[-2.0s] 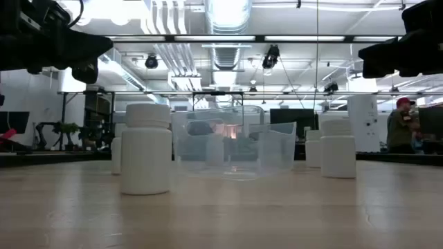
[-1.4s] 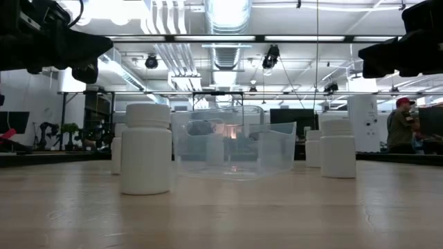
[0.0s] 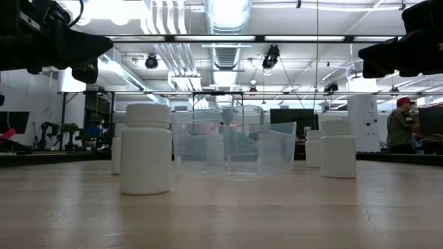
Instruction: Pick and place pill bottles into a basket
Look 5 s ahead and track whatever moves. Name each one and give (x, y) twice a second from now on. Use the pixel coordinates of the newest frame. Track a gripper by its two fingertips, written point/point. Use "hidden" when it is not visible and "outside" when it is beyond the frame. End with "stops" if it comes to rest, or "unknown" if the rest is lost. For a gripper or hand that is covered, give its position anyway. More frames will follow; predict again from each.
robot's left gripper: (111, 52)/(111, 52) (111, 52)/(111, 52) (111, 52)/(111, 52) (111, 52)/(111, 52) (111, 52)/(111, 52) (111, 52)/(111, 52) (111, 52)/(111, 52) (111, 52)/(111, 52) (109, 23)/(109, 23) outside outside
robot's right gripper: (360, 54)/(360, 54) (360, 54)/(360, 54) (360, 54)/(360, 54) (360, 54)/(360, 54) (360, 54)/(360, 54) (360, 54)/(360, 54) (360, 54)/(360, 54) (360, 54)/(360, 54) (361, 19)/(361, 19) outside outside

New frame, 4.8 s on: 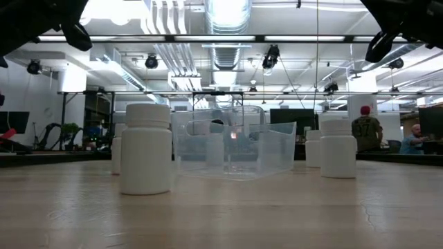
robot's left gripper: outside outside outside outside (175, 16)/(175, 16) (168, 40)/(168, 40) (170, 49)/(170, 46) (177, 59)/(178, 54) (177, 64)/(179, 56) stops
robot's right gripper: outside outside outside (314, 3)/(314, 3) (307, 22)/(307, 22) (314, 35)/(314, 35) (311, 45)/(312, 47) (308, 47)/(311, 53) (305, 57)/(311, 67) (305, 67)/(311, 77) (308, 80)/(314, 90)

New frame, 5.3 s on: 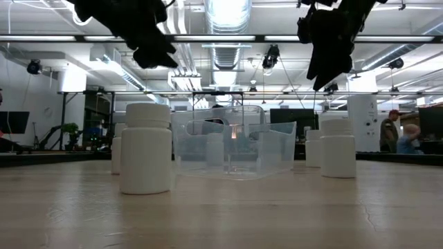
white pill bottle: (316, 149) (316, 149) (316, 149) (316, 149) (316, 149) (316, 149) (316, 149) (316, 149) (316, 149) (306, 133) (283, 92)
robot's left gripper: (176, 67)/(174, 55) (177, 66)/(176, 54) (172, 76)/(171, 65) stops
robot's right gripper: (309, 80)/(314, 90) (312, 95)/(317, 103) (315, 121)/(317, 125) (310, 130)/(313, 132) (311, 130)/(314, 132) (311, 129)/(314, 132) (312, 127)/(315, 133) (314, 136)/(316, 141) (311, 140)/(314, 144) (311, 140)/(312, 142) (284, 83)/(285, 88)

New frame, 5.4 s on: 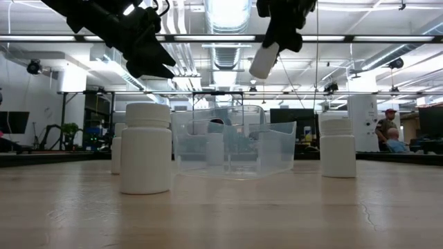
white pill bottle: (264, 60) (261, 77) (265, 113) (267, 127) (264, 128) (269, 145) (270, 145) (271, 147) stops
robot's right gripper: (264, 49)/(266, 57) (260, 64)/(262, 73) (264, 102)/(265, 108) (264, 118)/(265, 122) (261, 122)/(262, 126) (267, 136)/(269, 139) (267, 139)/(268, 141) (268, 140)/(270, 144) (269, 140)/(271, 144) stops

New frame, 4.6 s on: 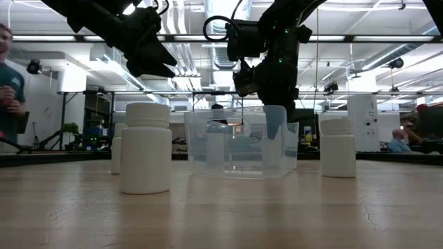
robot's right gripper: (272, 139)/(274, 143) (272, 139)/(273, 143) (271, 138)/(274, 143) (272, 130)/(275, 138) (257, 85)/(260, 98) (269, 58)/(271, 71) (304, 57)/(298, 73) (330, 68)/(320, 84) (335, 68)/(323, 86) (319, 78)/(312, 92) (291, 92)/(293, 101)

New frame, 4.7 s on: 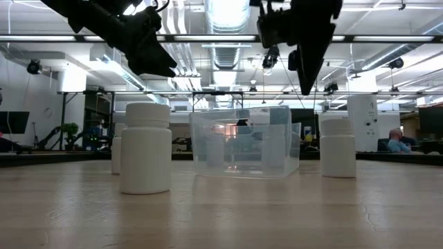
robot's right gripper: (308, 83)/(305, 95) (285, 95)/(289, 103) (272, 111)/(277, 118) (266, 121)/(272, 126) (263, 121)/(270, 126) (261, 126)/(269, 131) (266, 132)/(274, 137) (266, 135)/(274, 139) (268, 139)/(276, 143) (264, 139)/(272, 143) (265, 139)/(270, 142)

